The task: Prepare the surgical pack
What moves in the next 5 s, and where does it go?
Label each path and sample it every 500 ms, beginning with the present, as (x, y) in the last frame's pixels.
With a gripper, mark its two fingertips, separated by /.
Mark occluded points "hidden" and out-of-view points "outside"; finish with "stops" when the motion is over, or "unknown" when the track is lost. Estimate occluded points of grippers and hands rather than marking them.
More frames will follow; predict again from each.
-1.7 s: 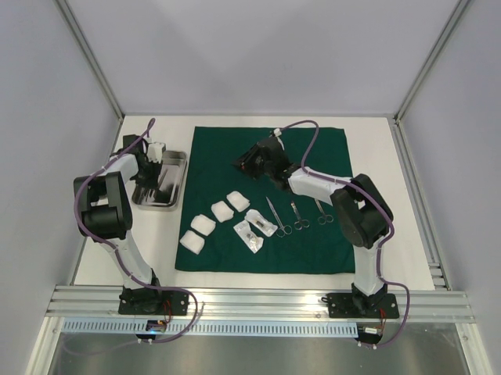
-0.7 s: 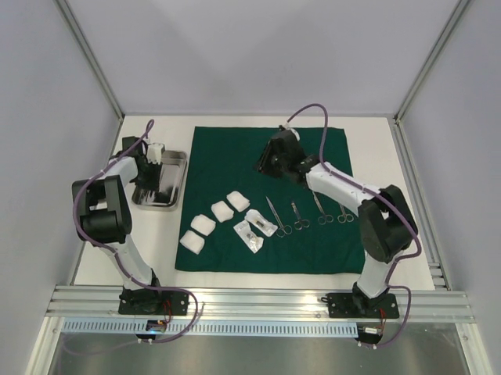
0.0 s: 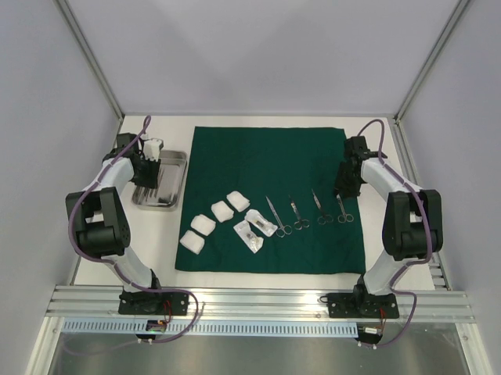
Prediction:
small steel scissors: (343, 209) (342, 209) (341, 209) (342, 201) (317, 187) (282, 180) (266, 178) (260, 176) (217, 177) (165, 182) (165, 188)
robot's left gripper: (153, 186)/(157, 187) (156, 190)/(159, 191) (157, 191)/(160, 191) (158, 191)/(161, 192) (175, 181)/(178, 182) (240, 189)/(244, 193) (252, 192)/(257, 196) (256, 192)/(256, 192) (230, 184)/(230, 184) (163, 196)/(163, 196) (164, 200)/(164, 200)
robot's right gripper: (336, 196)/(343, 199) (340, 206)/(345, 207) (341, 206)/(342, 207) (345, 197)/(346, 198) (321, 181)/(321, 181) (279, 176)/(279, 176) (267, 177)/(267, 177) (261, 175)/(261, 175) (259, 176)/(260, 176) stops

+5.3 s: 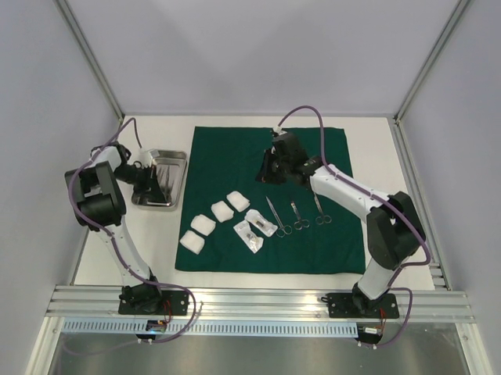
pointed steel scissors: (320, 210) (320, 210) (320, 210) (320, 210) (319, 210) (319, 210) (311, 203) (266, 184) (250, 181) (248, 181) (245, 180)
robot's left gripper: (165, 199)/(165, 199) (166, 201)/(168, 201) (162, 198)/(165, 198) (158, 197)/(162, 197) (160, 196)/(164, 196) (161, 194)/(165, 194) (168, 194)/(172, 194) (218, 186)/(222, 190) (241, 188)/(246, 194) (241, 189)/(245, 194) (242, 194)/(242, 194)
robot's right gripper: (257, 179)/(258, 179) (259, 180)/(260, 180) (291, 181)/(298, 182) (316, 201)/(323, 202) (318, 206)/(319, 206) (319, 205)/(320, 205) (314, 197)/(315, 197) (267, 179)/(267, 179) (251, 177)/(251, 177) stops

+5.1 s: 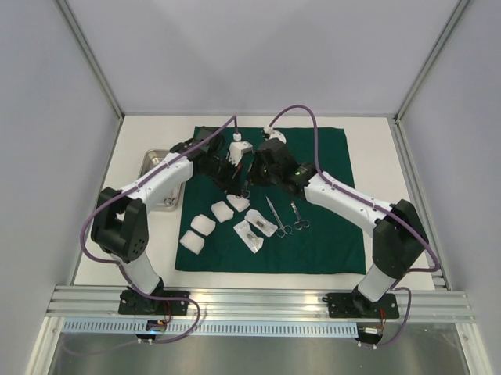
pointed steel scissors: (245, 180) (199, 174) (166, 179) (168, 187) (170, 189) (172, 190) stops
curved steel scissors: (297, 215) (297, 215) (297, 215) (297, 215) (297, 215) (297, 215) (297, 215) (297, 215) (297, 215) (295, 215) (291, 207)
robot's left gripper: (241, 194)/(241, 194) (197, 185)/(197, 185) (163, 189)/(163, 189) (166, 197)/(166, 197) (167, 195)/(167, 195) (167, 196)/(167, 196) (164, 195)/(169, 195) (158, 186)/(164, 186) (160, 190)/(165, 190) (161, 189)/(166, 189) (166, 187)/(170, 187)
robot's right gripper: (248, 177)/(248, 177) (248, 175)/(255, 175) (248, 179)/(254, 179) (247, 180)/(253, 180) (248, 180)/(254, 180) (252, 184)/(258, 183) (268, 184)/(278, 184) (293, 208)/(302, 207) (294, 212)/(295, 211) (294, 212)/(295, 211) (295, 204)/(295, 204)

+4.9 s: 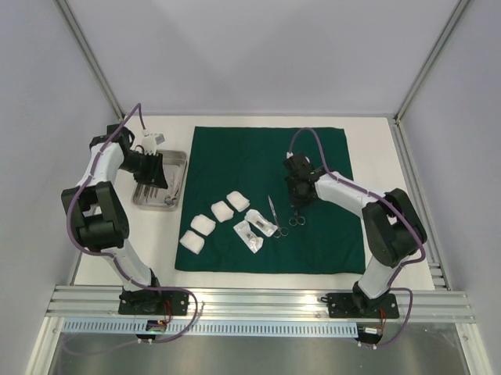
curved steel scissors: (296, 210) (276, 195) (244, 185) (242, 185) (241, 186) (200, 181) (169, 185) (164, 188) (165, 190) stops
robot's left gripper: (163, 186)/(168, 187) (202, 189)/(206, 192) (226, 192)/(231, 196) (233, 194)/(238, 198) (237, 198)/(237, 198) (208, 193)/(208, 193) (161, 195)/(161, 195) (161, 194)/(161, 194) (163, 199)/(163, 199) (161, 197)/(164, 198) (159, 192)/(162, 193)
robot's right gripper: (295, 206)/(296, 206) (276, 192)/(277, 192) (245, 181)/(246, 181) (243, 182)/(244, 182) (241, 182)/(242, 182) (243, 186)/(251, 186) (244, 187)/(253, 186) (244, 188)/(252, 187) (243, 192)/(252, 191) (250, 194)/(259, 192) (268, 210)/(275, 209)

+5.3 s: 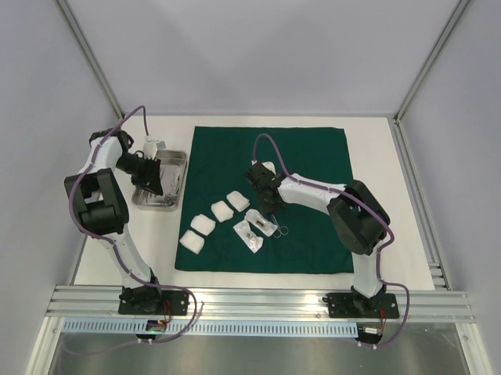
long steel scissors: (276, 220) (277, 220) (277, 220) (278, 219) (280, 219) (284, 216) (282, 210) (276, 204) (268, 199) (265, 198) (261, 198)
robot's left gripper: (160, 193)/(163, 194) (160, 192)/(163, 193) (165, 204)/(168, 205) (165, 205)/(168, 206) (166, 205)/(168, 205) (166, 205)/(168, 206) (168, 206)/(170, 206) (209, 202)/(212, 205) (249, 205)/(254, 212) (257, 208)/(262, 214) (258, 213)/(258, 213)
robot's right gripper: (269, 211)/(273, 210) (270, 211)/(274, 210) (272, 212)/(277, 210) (274, 211)/(274, 211) (277, 210)/(277, 210) (283, 208)/(283, 208) (282, 203)/(282, 203) (277, 193)/(277, 193) (269, 191)/(269, 191) (266, 189)/(266, 189) (265, 189)/(265, 189)

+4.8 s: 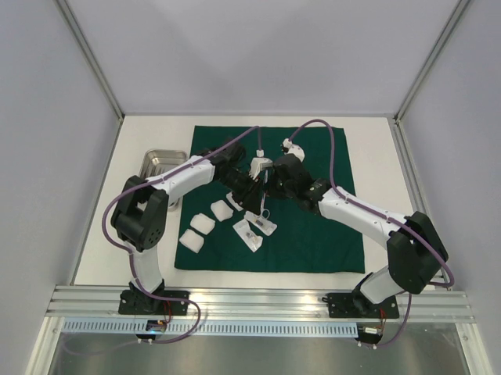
long steel scissors: (264, 198) (258, 198) (213, 190) (168, 182) (162, 178) (164, 185) (167, 189) stops
white sealed packet: (260, 222) (260, 222) (260, 222) (260, 222) (260, 222) (260, 222) (260, 222) (260, 222) (260, 222) (262, 220) (242, 206)
robot's left gripper: (259, 212)/(261, 214) (250, 214)/(250, 214) (202, 195)/(202, 195) (166, 200)/(166, 200) (159, 191)/(159, 191) (162, 197)/(162, 197) (160, 195)/(163, 196) (156, 191)/(160, 192) (160, 193)/(164, 194) (165, 193)/(169, 194) (179, 185)/(183, 188)
robot's right gripper: (265, 188)/(265, 188) (264, 188)/(270, 189) (268, 180)/(281, 180) (266, 186)/(278, 185) (265, 189)/(277, 189) (263, 193)/(275, 193) (261, 200)/(272, 199) (258, 210)/(269, 208) (259, 224)/(268, 220) (265, 222)/(265, 222) (253, 205)/(253, 205)

